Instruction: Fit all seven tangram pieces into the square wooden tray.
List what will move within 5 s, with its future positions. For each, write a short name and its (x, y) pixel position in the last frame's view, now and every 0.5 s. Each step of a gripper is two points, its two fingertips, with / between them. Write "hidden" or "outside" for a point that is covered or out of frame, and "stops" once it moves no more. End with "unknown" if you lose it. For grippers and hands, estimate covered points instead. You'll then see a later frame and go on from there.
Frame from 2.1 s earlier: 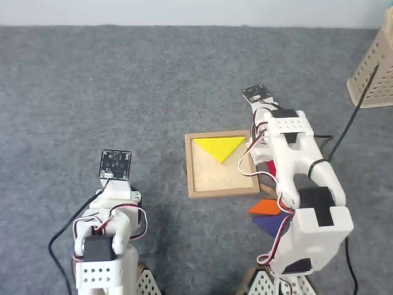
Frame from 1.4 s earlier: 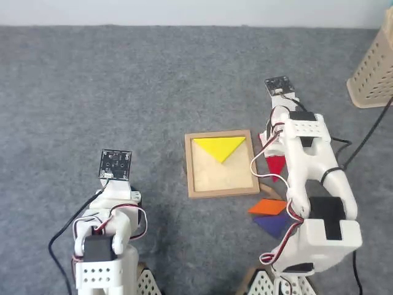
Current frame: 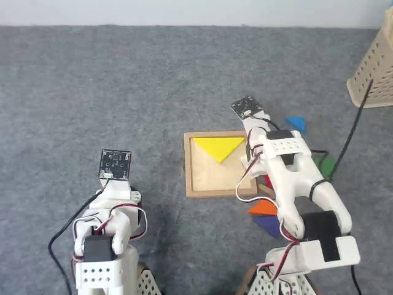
red triangle: (269, 163) (273, 159) (273, 159) (274, 158) (274, 157) (274, 155) (278, 154) (279, 154) (278, 154) (280, 152) (284, 149)
right gripper: (255, 163)/(271, 156) (264, 159)/(280, 152) (264, 160)/(281, 154) (265, 159)/(283, 152) (266, 158)/(286, 151) (263, 154)/(279, 146) (267, 155)/(284, 147) (268, 156)/(286, 148) (269, 155)/(287, 147) (269, 151)/(287, 144) (270, 146)/(285, 140)

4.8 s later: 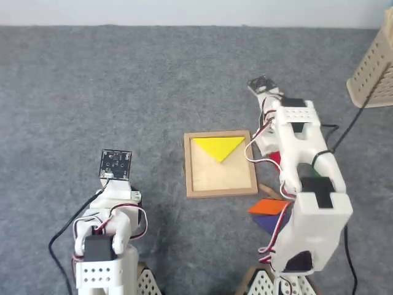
red triangle: (282, 149) (285, 150) (288, 152) (290, 154) (291, 154) (291, 151) (292, 147) (285, 147) (260, 148) (235, 153) (245, 162)
right gripper: (270, 146)/(285, 139) (271, 148)/(285, 141) (272, 150)/(285, 143) (270, 150)/(283, 144) (264, 146)/(278, 140) (281, 149)/(296, 143) (281, 147)/(296, 141) (276, 146)/(292, 140) (249, 146)/(264, 139) (218, 151)/(232, 143) (219, 158)/(232, 149)

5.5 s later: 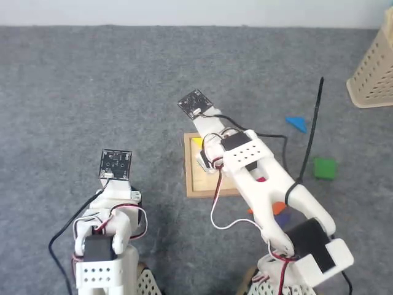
red triangle: (255, 170) (262, 172) (262, 172) (247, 176) (236, 180) (233, 183) (231, 186) (228, 188) (228, 193) (220, 198) (211, 197)
square wooden tray: (220, 163) (220, 163) (220, 163) (220, 163) (214, 167) (212, 170) (211, 172) (207, 173) (204, 183) (206, 187) (206, 187)
yellow triangle: (219, 146) (219, 146) (219, 146) (219, 146) (213, 148) (212, 150) (212, 152) (208, 154) (200, 163) (201, 167) (201, 167)
right gripper: (220, 165)/(232, 156) (261, 142)/(274, 138) (265, 159)/(278, 154) (241, 171)/(254, 163) (230, 179)/(241, 170) (226, 182)/(237, 173) (223, 183)/(234, 175) (220, 183)/(231, 175) (217, 180)/(228, 171) (202, 194)/(211, 184) (197, 200)/(205, 189)

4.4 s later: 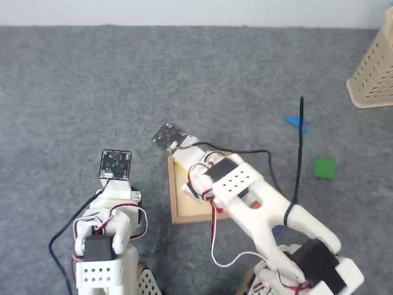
red triangle: (222, 198) (211, 197) (211, 197) (211, 197) (209, 196) (207, 195) (205, 194) (205, 195) stops
square wooden tray: (206, 187) (206, 187) (206, 187) (206, 187) (203, 187) (200, 187) (197, 188) stops
yellow triangle: (201, 167) (201, 167) (201, 167) (201, 167) (199, 167) (195, 167) (192, 168) stops
right gripper: (204, 191)/(213, 181) (193, 203)/(200, 192) (214, 186)/(224, 178) (226, 179)/(236, 174) (225, 178)/(235, 175) (220, 179)/(231, 177) (216, 180)/(227, 179) (213, 181)/(223, 178) (210, 183)/(220, 180) stops

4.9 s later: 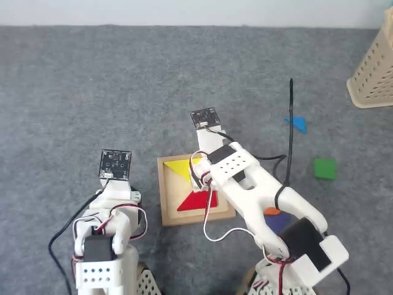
red triangle: (202, 197) (207, 196) (213, 196) (212, 193) (212, 192) (211, 193) (212, 198) (213, 206) (200, 213) (191, 225) (191, 227)
square wooden tray: (196, 189) (197, 188) (198, 188) (198, 188) (198, 188) (198, 188) (198, 188) (197, 197) (196, 203) (192, 214) (191, 217)
yellow triangle: (192, 168) (193, 168) (195, 168) (195, 168) (195, 168) (195, 168) (196, 168) (189, 177) (185, 184) (180, 196) (179, 199)
right gripper: (209, 185)/(220, 182) (212, 184)/(223, 180) (215, 183)/(225, 179) (213, 178)/(223, 174) (208, 182)/(218, 177) (207, 184)/(217, 178) (209, 185)/(219, 180) (210, 186)/(220, 180) (203, 187)/(212, 181) (191, 202)/(199, 194) (189, 206)/(196, 197)

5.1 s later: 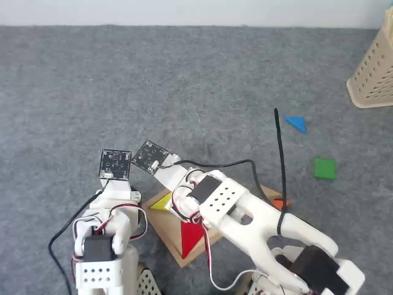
red triangle: (191, 227) (191, 227) (197, 218) (211, 201) (216, 192) (215, 185) (212, 183) (199, 179) (197, 178) (199, 178) (200, 178)
square wooden tray: (191, 217) (191, 217) (198, 208) (213, 190) (220, 182) (219, 175) stops
yellow triangle: (179, 199) (179, 199) (188, 189) (206, 172) (214, 163) (214, 156) stops
orange parallelogram: (270, 207) hidden hidden (279, 205) (284, 204) (285, 204) (285, 203) hidden hidden hidden hidden
right gripper: (189, 206)/(196, 197) (203, 198)/(212, 190) (222, 186)/(232, 180) (242, 174)/(252, 170) (250, 167)/(261, 165) (253, 160)/(264, 159) (234, 166)/(244, 164) (214, 172)/(224, 168) (214, 175)/(224, 169) (218, 176)/(228, 171) (221, 177)/(231, 171)

